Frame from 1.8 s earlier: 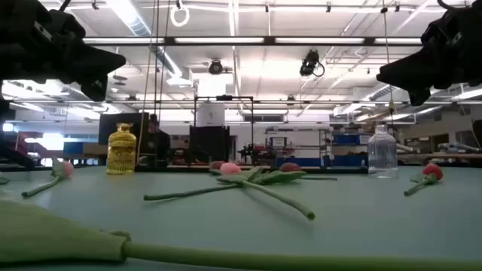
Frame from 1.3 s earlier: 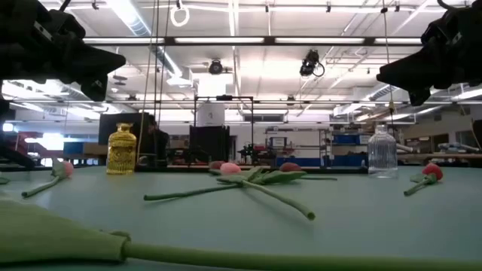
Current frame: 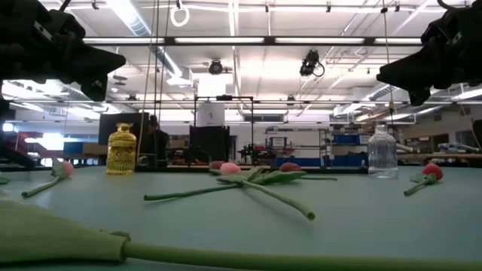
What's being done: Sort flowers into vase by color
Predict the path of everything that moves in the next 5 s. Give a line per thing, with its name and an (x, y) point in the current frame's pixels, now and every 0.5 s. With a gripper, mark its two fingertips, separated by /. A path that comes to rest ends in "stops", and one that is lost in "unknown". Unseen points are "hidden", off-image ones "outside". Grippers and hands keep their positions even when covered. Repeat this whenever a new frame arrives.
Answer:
robot's left gripper: (124, 62)/(123, 61) (124, 62)/(123, 61) (125, 62)/(124, 61) (124, 41)/(123, 39) (125, 38)/(125, 35) (131, 51)/(131, 49) (132, 76)/(132, 74) (132, 100)/(133, 100) (148, 121)/(149, 120) (186, 136)/(197, 127) (100, 143)/(113, 142)
robot's right gripper: (380, 73)/(377, 80) (380, 73)/(377, 80) (380, 73)/(377, 80) (380, 73)/(377, 80) (378, 73)/(375, 79) (380, 28)/(377, 39) (379, 33)/(376, 44) (377, 36)/(375, 48) (372, 73)/(373, 85) (365, 72)/(366, 84) (359, 99)/(364, 111)

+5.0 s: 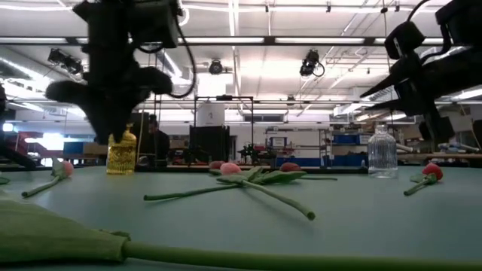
pink tulip: (55, 177) (55, 177) (55, 177) (70, 176) (85, 175) (72, 177) (128, 158) (199, 99) (261, 44) (277, 40) (282, 38)
robot's left gripper: (100, 143)/(113, 142) (23, 157)/(42, 157) (32, 183)/(52, 181) (54, 174)/(73, 172) (65, 177)/(97, 172) (74, 183)/(83, 182) (142, 156)/(144, 155) (216, 75)/(216, 74) (269, 33)/(269, 32) (288, 17)/(288, 16) (283, 23)/(283, 22)
robot's right gripper: (359, 99)/(364, 111) (362, 111)/(368, 123) (365, 114)/(372, 126) (370, 121)/(377, 133) (372, 127)/(380, 139) (373, 133)/(381, 144) (357, 119)/(362, 129) (338, 79)/(340, 89) (300, 12)/(302, 27) (284, 4)/(288, 21) outside/(299, 2)

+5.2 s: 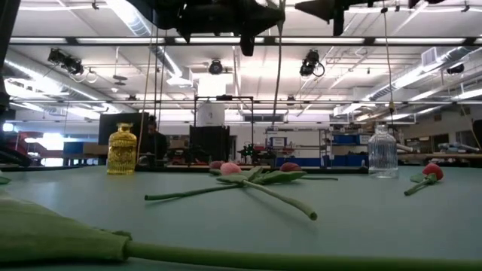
pink tulip: (280, 38) (282, 38) (295, 38) (320, 42) (353, 48) (368, 53) (372, 55) (373, 81) (368, 98) stops
robot's left gripper: (285, 16)/(285, 14) (286, 13)/(286, 12) (284, 16)/(284, 9) (245, 30)/(245, 17) (219, 48)/(218, 33) (219, 47)/(219, 33) (219, 49)/(219, 35) (213, 68)/(217, 55) (198, 95)/(204, 80) (198, 134)/(211, 119) (226, 160)/(244, 144)
robot's right gripper: outside/(293, 6) outside/(276, 11) (276, 7)/(276, 8) (321, 29)/(322, 29) (352, 36)/(352, 36) (357, 39)/(357, 39) (364, 39)/(365, 39) (364, 72)/(374, 74) (382, 90)/(404, 98) (378, 82)/(399, 93) (381, 75)/(401, 90)

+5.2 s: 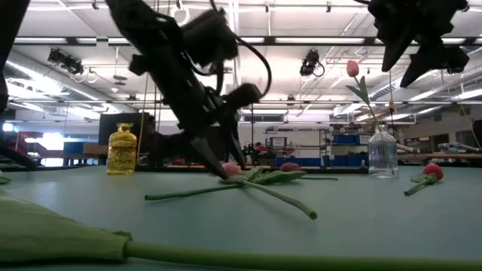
pink tulip: (255, 185) (223, 184) (214, 183) (279, 70) (290, 51) (303, 37) (344, 36) (387, 43) (399, 50) (389, 54) (374, 64)
robot's left gripper: (227, 178)/(245, 168) (235, 184)/(247, 179) (238, 172)/(239, 172) (282, 51)/(282, 51) (287, 18)/(287, 17) (288, 17)/(288, 16) (266, 36)/(272, 22) (249, 48)/(255, 37) (234, 73)/(240, 66) (231, 77)/(237, 70) (229, 78)/(236, 73)
robot's right gripper: (386, 72)/(404, 87) (403, 68)/(418, 84) (400, 70)/(414, 83) (330, 13)/(337, 35) (294, 5)/(303, 35) (288, 34)/(291, 41) (331, 30)/(332, 31) (389, 41)/(391, 40) (397, 44)/(398, 44) (387, 49)/(388, 49) (370, 56)/(372, 56)

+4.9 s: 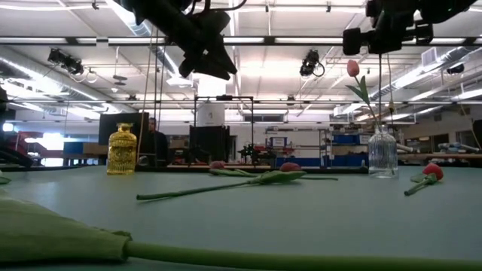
pink tulip: (380, 57) (377, 64) (385, 52) (385, 45) (377, 66) (371, 89) (364, 90) (369, 88) stops
red tulip: (426, 178) (426, 178) (426, 178) (426, 178) (426, 178) (426, 178) (426, 178) (426, 178) (421, 178) (425, 156) (415, 114)
robot's left gripper: (229, 78)/(236, 73) (229, 78)/(236, 73) (230, 78)/(237, 72) (234, 76)/(241, 68) (237, 75)/(244, 66) (232, 81)/(239, 73) (231, 83)/(238, 75) (226, 89)/(233, 83) stops
robot's right gripper: (375, 53)/(376, 52) (368, 54)/(377, 52) (363, 41)/(375, 39) (374, 23)/(386, 21) (360, 69)/(371, 69) (371, 103)/(395, 109) (407, 128)/(439, 132) (424, 172)/(456, 177) (418, 185)/(444, 189) (421, 161)/(423, 161) (418, 119)/(419, 119)

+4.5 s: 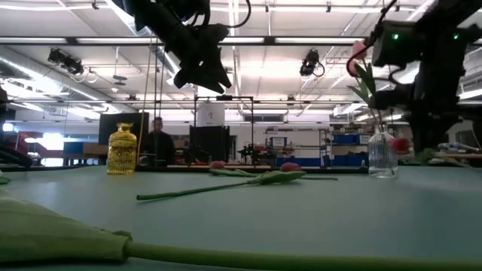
red tulip: (426, 154) (414, 112) (403, 69) (386, 53) (374, 57) (372, 82) (371, 89) (370, 91) stops
robot's left gripper: (223, 92)/(230, 87) (224, 92)/(232, 85) (226, 90)/(233, 83) (226, 90)/(233, 83) (226, 90)/(233, 83) (225, 91)/(232, 84) (225, 91)/(232, 84) (229, 87)/(237, 79) (287, 60)/(295, 45) (292, 39)/(302, 20) (294, 33)/(303, 9)
robot's right gripper: (421, 158)/(423, 158) (417, 116)/(418, 116) (403, 64)/(404, 64) (380, 35)/(381, 35) (366, 47)/(367, 47) (360, 65)/(370, 65) (377, 81)/(396, 87) (385, 78)/(405, 87) (414, 50)/(430, 66) outside outside

